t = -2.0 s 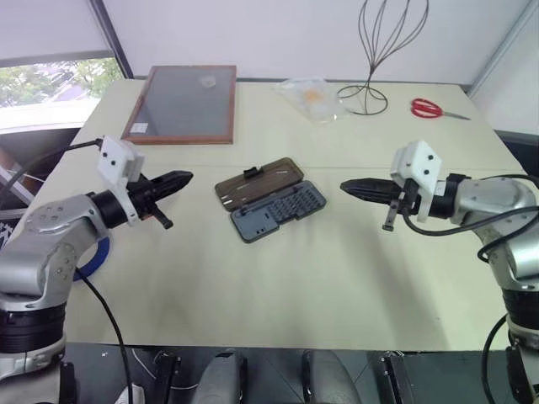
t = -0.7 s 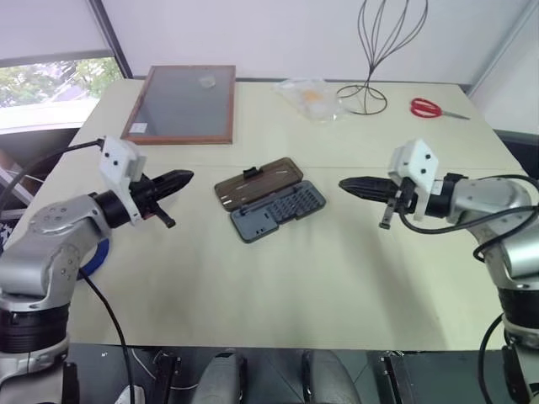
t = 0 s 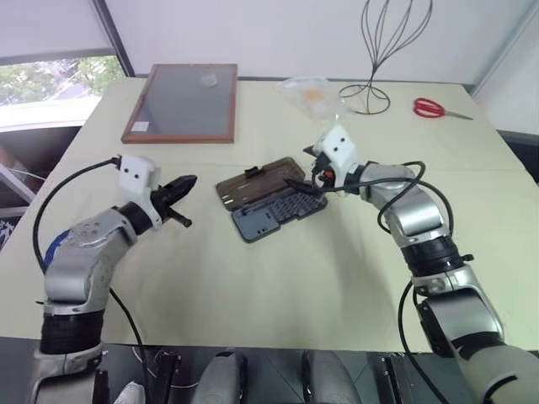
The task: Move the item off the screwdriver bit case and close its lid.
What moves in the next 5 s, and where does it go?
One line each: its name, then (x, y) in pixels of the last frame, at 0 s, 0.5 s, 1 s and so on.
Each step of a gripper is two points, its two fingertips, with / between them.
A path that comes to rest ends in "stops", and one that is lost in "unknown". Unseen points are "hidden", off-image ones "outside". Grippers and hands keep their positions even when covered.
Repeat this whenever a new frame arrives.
gray screwdriver bit case with tinted lid: (270, 199) (270, 199) (270, 199) (269, 199) (268, 190) (295, 231) (310, 276) (306, 284) (305, 279) (304, 275) (304, 272)
left gripper: (196, 176)/(197, 178) (196, 160)/(206, 170) (203, 157)/(225, 176) (217, 174)/(237, 193) (226, 178)/(227, 181) (253, 199)/(253, 202) (279, 226)/(278, 229) (269, 235)/(269, 237) (264, 224)/(265, 238) (258, 214)/(262, 238) (259, 198)/(266, 225)
right gripper: (303, 150)/(283, 179) (306, 156)/(285, 187) (324, 158)/(298, 186) (341, 161)/(312, 186) (346, 160)/(317, 185) (356, 153)/(325, 179) (365, 152)/(334, 177) (365, 155)/(333, 179) (363, 156)/(332, 180) stops

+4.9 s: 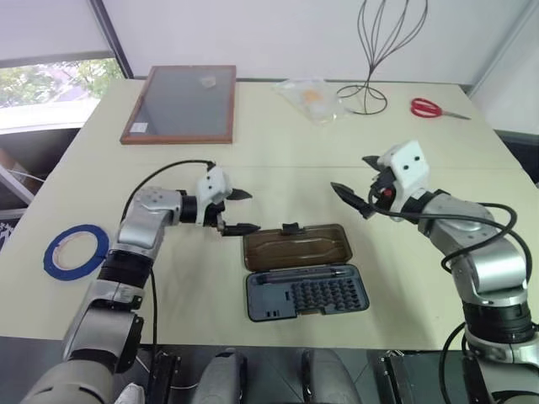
left gripper: (253, 196)/(261, 227) (286, 208)/(286, 215) (290, 269)/(289, 273) (282, 277)/(281, 281) (274, 285)/(273, 289) (272, 291)/(272, 294) (278, 291)/(278, 294) (279, 291)/(279, 294) (279, 290)/(279, 292) stops
right gripper: (361, 158)/(330, 183) (361, 161)/(330, 185) (355, 175)/(331, 203) (332, 177)/(313, 206) (310, 179)/(296, 209) (305, 183)/(296, 214) (313, 189)/(311, 222) (312, 196)/(310, 228) (309, 208)/(308, 228) (308, 215)/(308, 228) (307, 220)/(308, 228)

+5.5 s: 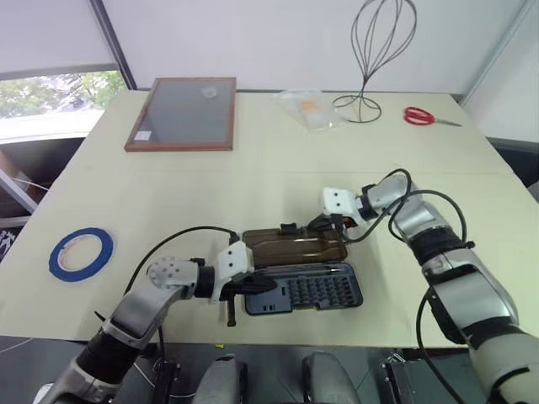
gray screwdriver bit case with tinted lid: (301, 269) (289, 261) (282, 255) (281, 254) (282, 256) (284, 261) (285, 274) stops
left gripper: (277, 284)/(277, 286) (260, 212)/(261, 214) (235, 187)/(235, 190) (242, 203)/(242, 206) (254, 218)/(254, 220) (261, 221)/(261, 224) (265, 260)/(264, 262) (267, 271)/(266, 273) (277, 239)/(277, 242) (283, 236)/(283, 239) (287, 243)/(286, 246)
right gripper: (307, 226)/(307, 229) (302, 219)/(302, 222) (302, 210)/(302, 213) (301, 208)/(301, 211) (308, 199)/(305, 217) (338, 180)/(327, 220) (369, 180)/(355, 223) (359, 193)/(346, 236) (322, 262)/(320, 273) (300, 291)/(300, 295) (290, 295)/(290, 299)

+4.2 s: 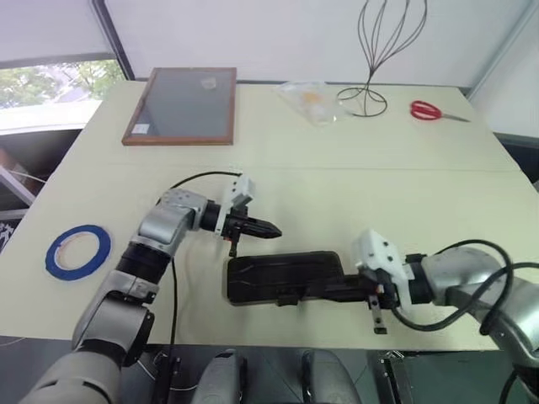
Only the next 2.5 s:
left gripper: (281, 232)/(281, 235) (285, 239)/(284, 242) (288, 246)/(287, 249) (290, 252)/(288, 254) stops
right gripper: (306, 289)/(306, 292) (296, 293)/(296, 296) (286, 297)/(286, 300) (279, 300)/(279, 303) (279, 298)/(279, 301) (293, 298)/(294, 301)

